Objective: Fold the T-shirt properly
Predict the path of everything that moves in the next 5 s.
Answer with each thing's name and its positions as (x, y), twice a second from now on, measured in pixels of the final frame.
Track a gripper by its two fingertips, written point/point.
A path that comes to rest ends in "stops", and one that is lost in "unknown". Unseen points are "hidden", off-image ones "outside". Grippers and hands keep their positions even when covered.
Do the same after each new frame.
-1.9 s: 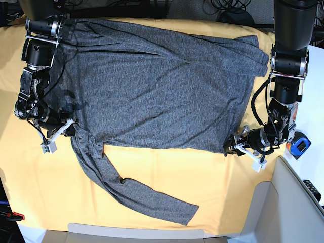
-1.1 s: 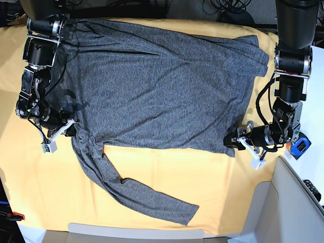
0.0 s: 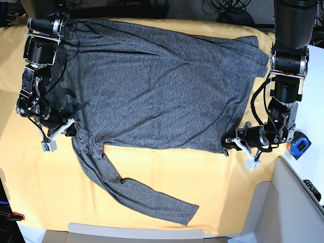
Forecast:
grey long-sleeved T-shirt: (148, 94) (148, 94) (148, 91) (146, 83) (142, 77) (142, 75) (141, 75) stops
robot's left gripper: (221, 142)/(220, 142) (234, 143)/(233, 143) (246, 131)/(246, 131) (256, 114)/(256, 113) (256, 104)/(256, 104) (259, 95)/(259, 95) (273, 102)/(263, 99) (282, 110)/(273, 107) (281, 109)/(271, 106) (278, 108)/(268, 106) (277, 108)/(268, 105)
robot's right gripper: (79, 122)/(78, 122) (80, 115)/(79, 115) (68, 117)/(68, 118) (57, 105)/(56, 105) (56, 86)/(55, 87) (59, 81)/(58, 81) (47, 89)/(31, 90) (80, 136)/(66, 134) (94, 140)/(84, 138) (101, 131)/(100, 131) (88, 121)/(88, 122)

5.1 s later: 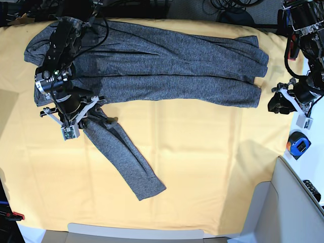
grey long-sleeved T-shirt: (141, 72) (143, 69) (143, 68) (143, 68) stops
robot's left gripper: (277, 108)/(267, 105) (272, 107)/(263, 104) (271, 107)/(262, 104) (270, 106)/(260, 104) (268, 106)/(258, 103) (268, 106)/(258, 103) (268, 106)/(258, 103) (259, 104)/(249, 101) (258, 104)/(249, 101) (258, 104)/(249, 101) (284, 111)/(275, 110)
robot's right gripper: (89, 118)/(88, 118) (127, 72)/(126, 73) (139, 58)/(138, 58) (138, 48)/(137, 49) (140, 44)/(131, 51) (149, 124)/(135, 123) (120, 146)/(112, 137) (127, 152)/(120, 143) (138, 151)/(130, 142) (141, 142)/(141, 142) (214, 102)/(214, 102)

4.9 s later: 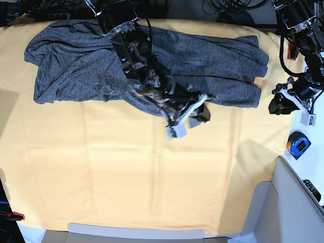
grey long-sleeved T-shirt: (143, 66) (143, 64) (143, 64) (143, 64) (143, 64) (143, 64) (143, 64) (142, 64) (141, 64) (128, 63) (112, 62)
robot's left gripper: (279, 110)/(270, 109) (299, 118)/(289, 117) (306, 110)/(296, 110) (302, 93)/(292, 92) (282, 76)/(270, 74) (266, 84)/(254, 80) (251, 76)/(240, 71) (237, 75)/(227, 69) (234, 73)/(233, 73) (208, 79)/(208, 78) (151, 77)/(150, 76)
robot's right gripper: (209, 109)/(209, 109) (238, 91)/(237, 91) (242, 76)/(237, 81) (221, 123)/(198, 134) (130, 120)/(109, 118) (94, 102)/(75, 97) (90, 100)/(71, 95) (90, 100)/(71, 94) (90, 96)/(71, 90) (60, 87)/(43, 78) (31, 75)/(17, 63)

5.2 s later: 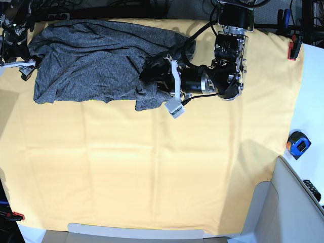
robot's left gripper: (142, 76)/(142, 75) (135, 75)/(134, 74) (133, 70)/(133, 69) (131, 70)/(130, 69) (123, 65)/(122, 64) (121, 69)/(119, 67) (121, 75)/(117, 69) (156, 83)/(156, 82) (150, 75)/(149, 74) (153, 86)/(153, 86) (150, 69)/(149, 69)
robot's right gripper: (31, 74)/(18, 62) (31, 73)/(18, 62) (32, 73)/(19, 62) (33, 73)/(19, 61) (33, 73)/(20, 61) (33, 73)/(20, 61) (33, 73)/(20, 62) (33, 73)/(20, 62) (36, 74)/(22, 62) (38, 69)/(24, 58) (38, 69)/(25, 58)

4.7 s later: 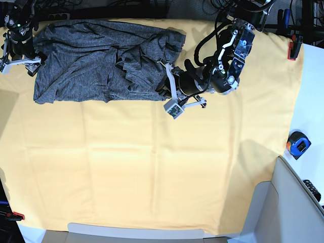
robot's left gripper: (156, 86)/(156, 86) (141, 58)/(141, 57) (117, 38)/(117, 37) (147, 75)/(147, 74) (135, 57)/(135, 56) (121, 69)/(121, 68) (92, 75)/(92, 75) (124, 81)/(123, 80) (140, 76)/(140, 75) (142, 72)/(142, 71) (142, 72)/(141, 72)
robot's right gripper: (38, 69)/(24, 58) (38, 69)/(25, 58) (39, 71)/(26, 60) (39, 70)/(26, 59) (45, 71)/(31, 60) (45, 70)/(31, 59) (45, 70)/(31, 59) (41, 75)/(26, 66) (52, 70)/(34, 71) (35, 65)/(22, 61) (38, 67)/(26, 64)

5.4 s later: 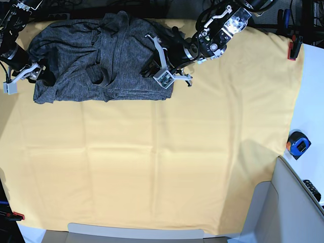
grey long-sleeved T-shirt: (104, 59) (104, 59) (104, 59) (105, 59) (108, 58) (120, 57) (134, 56) (136, 57) stops
robot's left gripper: (142, 70)/(141, 70) (142, 71)/(141, 70) (143, 69)/(143, 68) (144, 68)/(143, 67) (144, 68)/(143, 67) (153, 86)/(153, 86) (186, 99)/(185, 98) stops
robot's right gripper: (55, 80)/(43, 78) (56, 78)/(48, 75) (56, 74)/(47, 71) (59, 66)/(47, 65) (63, 67)/(63, 67) (106, 66)/(105, 66) (153, 69)/(152, 70) (162, 67)/(161, 68) (173, 61)/(160, 76) (126, 82)/(109, 94) (96, 54)/(82, 67)

